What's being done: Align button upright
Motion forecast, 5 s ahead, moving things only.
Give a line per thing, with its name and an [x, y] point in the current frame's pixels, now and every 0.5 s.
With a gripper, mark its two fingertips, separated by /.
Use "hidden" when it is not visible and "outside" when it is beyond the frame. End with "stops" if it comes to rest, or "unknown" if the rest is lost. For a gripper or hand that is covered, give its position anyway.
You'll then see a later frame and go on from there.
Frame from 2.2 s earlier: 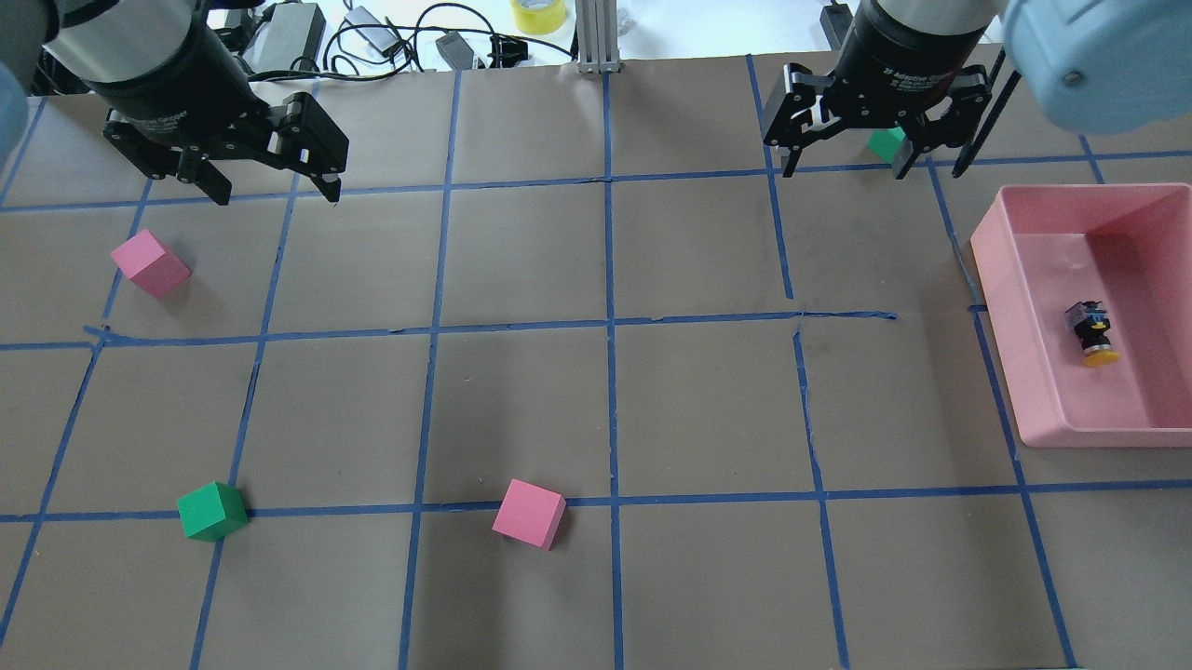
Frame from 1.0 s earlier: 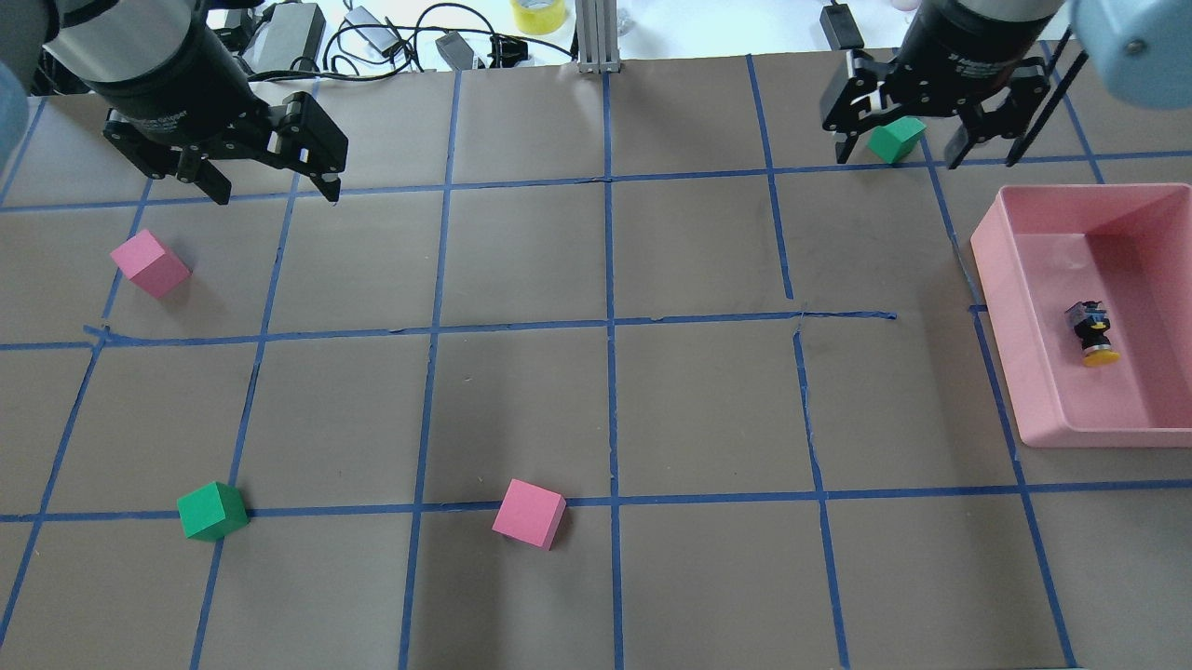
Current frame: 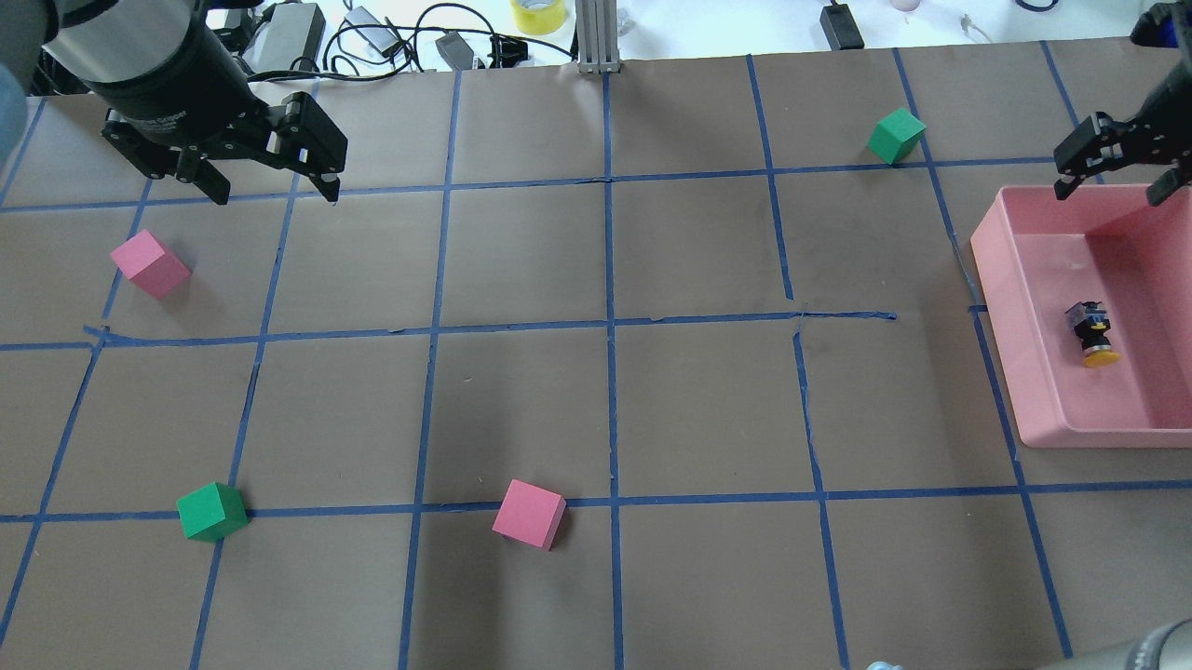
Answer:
robot's right gripper: [1069, 204]/[1152, 210] [1068, 262]/[1143, 268] [1060, 284]/[1133, 290] [1061, 290]/[1134, 295] [1057, 295]/[1129, 301] [1053, 294]/[1124, 299] [1051, 292]/[1121, 296] [1051, 295]/[1120, 297] [1047, 303]/[1116, 306] [1042, 313]/[1110, 316] [1054, 319]/[1094, 321]

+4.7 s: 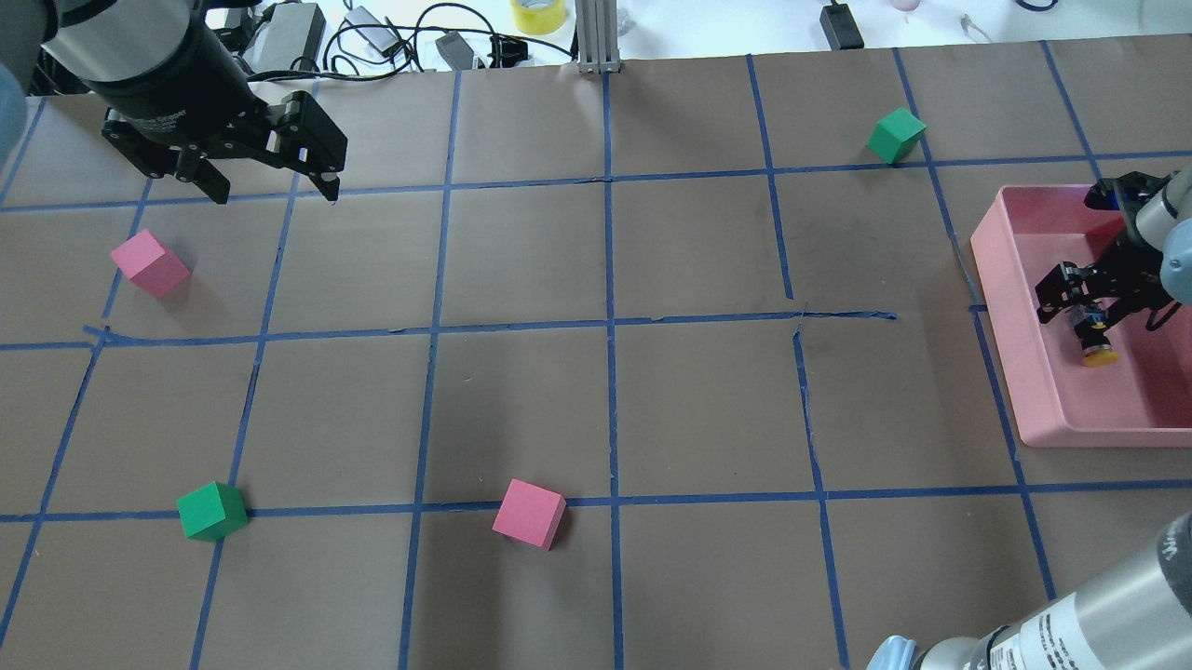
yellow push button: [1091, 333] [1082, 335] [1093, 330] [1133, 254] [977, 215] [847, 226] [649, 281] [597, 307] [596, 322] [598, 332] [598, 333]
robot's right gripper: [1043, 315]/[1107, 318] [1062, 322]/[1088, 323] [1077, 312]/[1103, 313] [1112, 238]/[1141, 238] [961, 190]/[990, 191] [726, 230]/[753, 234] [608, 277]/[632, 281] [584, 293]/[607, 296] [587, 306]/[610, 307] [587, 316]/[613, 317] [578, 311]/[622, 313]

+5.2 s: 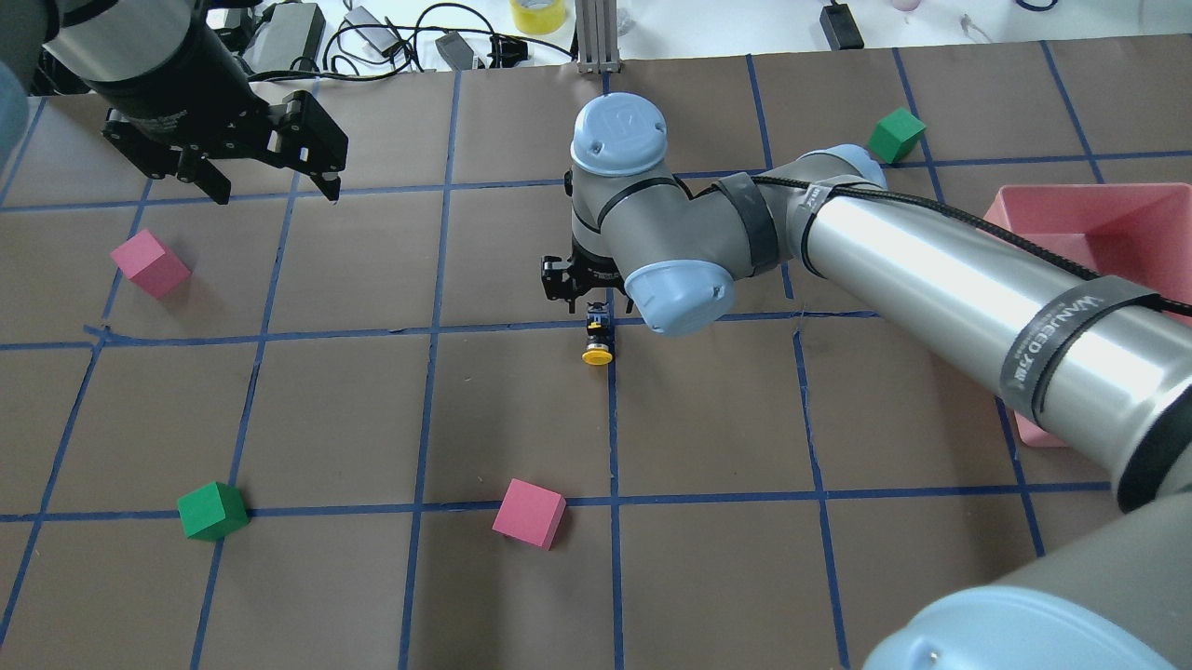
robot's left gripper: [231, 195]/[333, 191] [229, 192]/[331, 188] [232, 197]/[334, 192] [234, 200]/[336, 193] [234, 200]/[336, 194] [237, 205]/[339, 198] [251, 213]/[350, 206] [359, 228]/[447, 218] [462, 261]/[539, 249] [517, 291]/[586, 282] [550, 319]/[616, 314]
robot's right gripper: [577, 304]/[628, 304] [660, 269]/[721, 266] [800, 212]/[874, 204] [848, 188]/[927, 176] [836, 182]/[942, 167] [825, 183]/[929, 170] stops

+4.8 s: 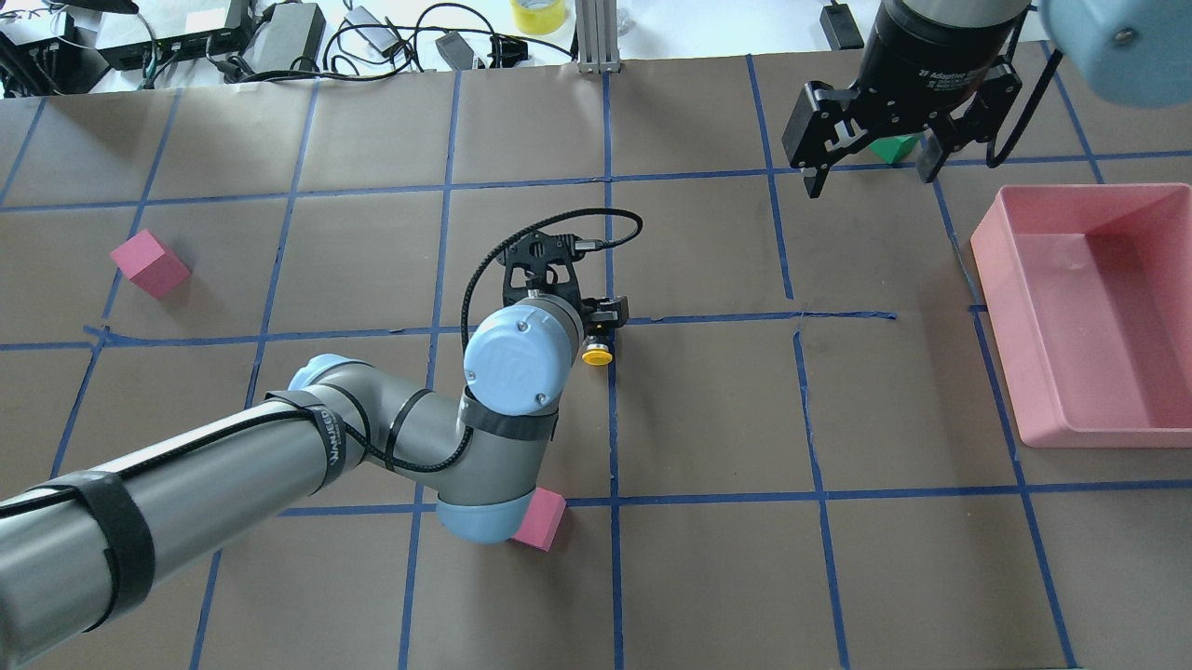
yellow push button: [598, 333] hidden hidden hidden hidden hidden [574, 281] [592, 285] [607, 299] stops
robot's left gripper: [540, 312]/[608, 306] [561, 333]/[625, 329] [564, 346]/[623, 344] [577, 342]/[613, 341] [583, 320]/[608, 319] [548, 296]/[573, 292] [562, 293]/[585, 279] [596, 299]/[610, 279] [611, 315]/[624, 293] [601, 321]/[628, 273] [552, 285]/[593, 226]

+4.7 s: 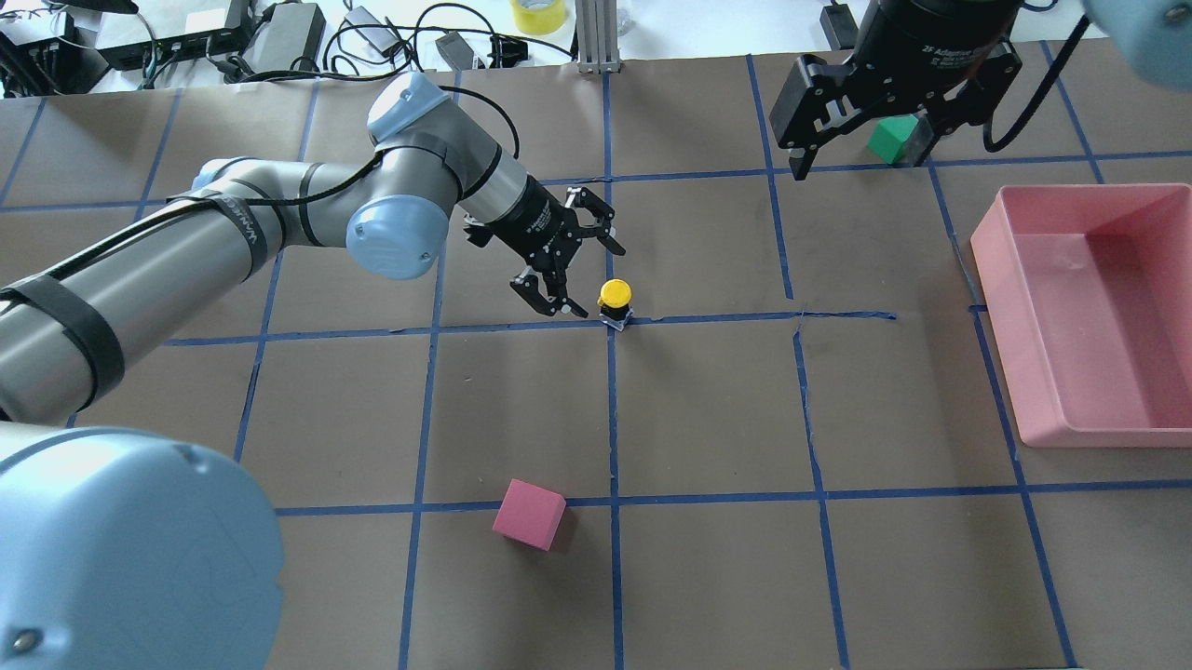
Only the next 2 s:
robot's left gripper: [585, 312]/[619, 254] [536, 271]/[585, 209] [461, 266]/[538, 206] [336, 243]/[437, 231] [259, 193]/[360, 201]

